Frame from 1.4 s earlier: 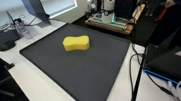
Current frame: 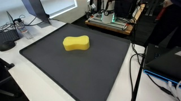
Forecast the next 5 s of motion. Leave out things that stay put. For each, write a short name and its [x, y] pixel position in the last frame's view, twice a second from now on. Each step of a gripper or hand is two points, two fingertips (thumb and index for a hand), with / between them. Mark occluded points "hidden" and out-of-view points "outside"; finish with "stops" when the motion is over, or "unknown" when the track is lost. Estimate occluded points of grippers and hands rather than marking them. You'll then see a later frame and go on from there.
hand on the left: outside outside outside outside outside [180, 19]/[175, 22] [169, 21]/[159, 22] [151, 19]/[141, 19] [141, 15]/[131, 19] [143, 10]/[133, 14] outside
gripper: [91, 5]/[105, 9] [90, 21]/[101, 27] [93, 27]/[103, 36] [91, 30]/[100, 41] [84, 33]/[90, 45] [72, 30]/[73, 42] [62, 26]/[60, 38] [48, 25]/[45, 36] [41, 26]/[38, 34] [43, 25]/[44, 29] [44, 25]/[45, 29]

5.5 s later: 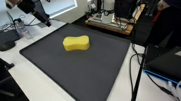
gripper: [48, 23]/[50, 26] [50, 26]/[53, 26] [50, 26]/[52, 25] [49, 27]/[51, 26] [52, 28]/[53, 28] [54, 24]/[53, 23] [63, 22]/[64, 21] [70, 22]/[71, 20] [73, 21]/[73, 19] [75, 23]/[75, 23] [82, 24]/[82, 26]

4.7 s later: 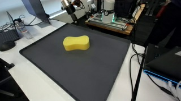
gripper: [79, 24]/[78, 25] [86, 24]/[86, 25] [91, 22]/[93, 25] [95, 18]/[100, 23] [89, 12]/[97, 17] [89, 14]/[98, 19] [90, 17]/[100, 20] [86, 28]/[95, 31] [79, 36]/[85, 40] [77, 39]/[82, 43] [78, 39]/[83, 44]

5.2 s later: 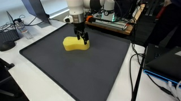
gripper: [79, 40]/[85, 44] [80, 41]/[88, 45] [80, 41]/[88, 44] [81, 43]/[87, 45] [84, 44]/[86, 45] [85, 44]/[85, 45] [85, 44]/[85, 45] [85, 44]/[85, 45] [84, 44]/[86, 45] [83, 39]/[90, 41] [81, 32]/[89, 35]

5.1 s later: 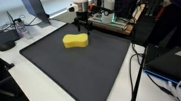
gripper: [80, 31]/[88, 35] [77, 30]/[83, 34] [75, 30]/[79, 36] [71, 28]/[73, 33] [68, 28]/[68, 29] [70, 29]/[70, 29] [72, 30]/[73, 30] [78, 30]/[81, 32] [81, 28]/[87, 34] [85, 26]/[93, 34] [84, 32]/[91, 41]

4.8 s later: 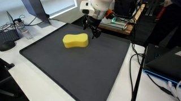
gripper: [85, 30]/[92, 38] [84, 32]/[91, 41] [88, 31]/[93, 41] [92, 32]/[97, 42] [90, 30]/[94, 39] [87, 32]/[94, 39] [86, 29]/[94, 35] [80, 28]/[88, 32] [80, 28]/[87, 32] [81, 32]/[88, 33] [82, 29]/[88, 28]

